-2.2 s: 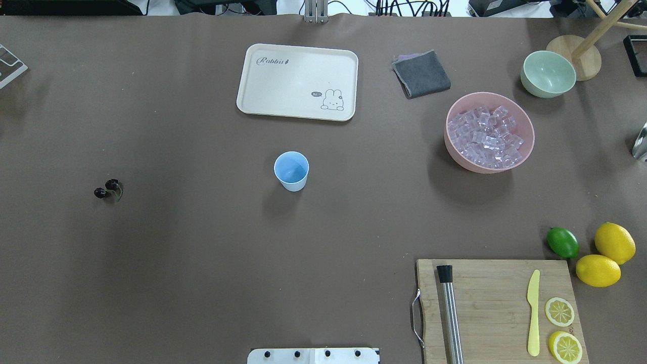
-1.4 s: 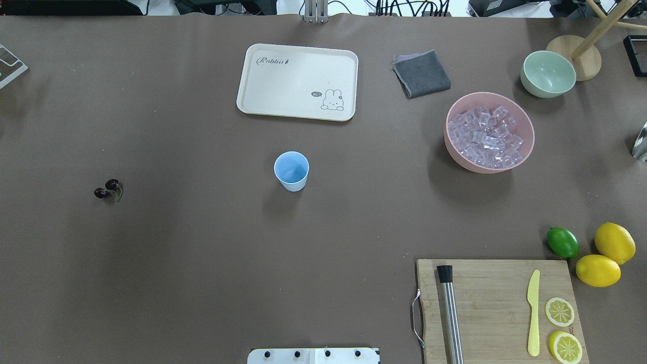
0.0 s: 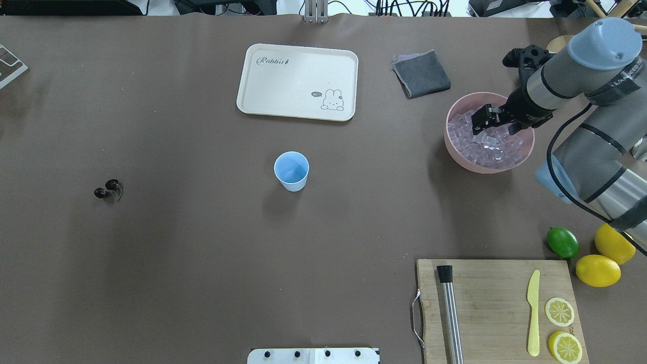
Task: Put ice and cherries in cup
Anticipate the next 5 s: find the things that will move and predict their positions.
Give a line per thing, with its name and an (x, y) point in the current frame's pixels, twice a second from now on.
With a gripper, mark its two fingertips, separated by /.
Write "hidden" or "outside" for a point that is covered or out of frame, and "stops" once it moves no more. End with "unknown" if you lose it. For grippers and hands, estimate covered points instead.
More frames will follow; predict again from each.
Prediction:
clear ice cube: (490, 143) (490, 143) (490, 141) (483, 128) (413, 120) (317, 144) (294, 164) (293, 172) stops
robot's right gripper: (475, 132)/(508, 131) (473, 139)/(501, 139) (477, 142)/(495, 142) (469, 128)/(488, 129) (393, 118)/(413, 121) (305, 142)/(325, 147) (282, 160)/(302, 164) (280, 154)/(310, 159) (358, 126)/(397, 129) (456, 110)/(493, 104) (476, 110)/(512, 102)

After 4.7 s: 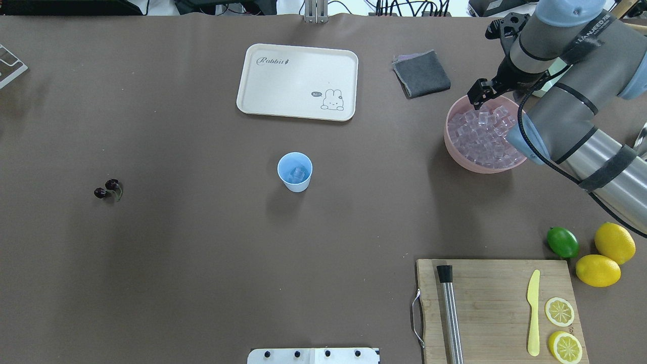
clear ice cube: (484, 120) (484, 120) (484, 120) (484, 120) (459, 114) (363, 135) (305, 165) (296, 172) stops
robot's left gripper: outside outside outside outside outside outside outside outside outside outside/(24, 60) (62, 86)/(100, 85)
robot's right gripper: (476, 107)/(512, 99) (472, 113)/(508, 105) (470, 124)/(496, 118) (478, 125)/(486, 122) (467, 113)/(476, 111) (359, 137)/(369, 137) (291, 166)/(301, 167) (285, 166)/(304, 167) (342, 127)/(382, 127) (514, 70)/(555, 66) (640, 81)/outside

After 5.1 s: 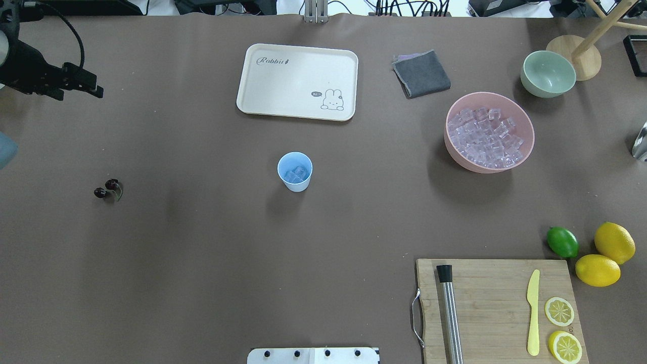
pair of dark cherries: (108, 189) (108, 189) (108, 189) (108, 189) (115, 189) (154, 167) (210, 135) (246, 153) (282, 170) (296, 177) (296, 177)
robot's left gripper: (65, 97)/(102, 96) (87, 155)/(120, 157) (85, 181)/(115, 184) (91, 193)/(118, 197) (106, 194)/(114, 196) (120, 182)/(128, 184) (204, 144)/(213, 144) (285, 162)/(295, 160) (288, 168)/(301, 165) (237, 149)/(275, 143) (88, 69)/(127, 64)

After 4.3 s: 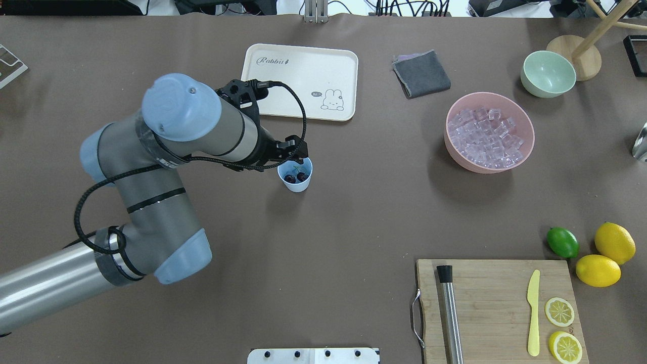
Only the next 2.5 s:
robot's left gripper: (265, 165)/(298, 159) (144, 89)/(183, 84) outside/(12, 58) outside outside outside

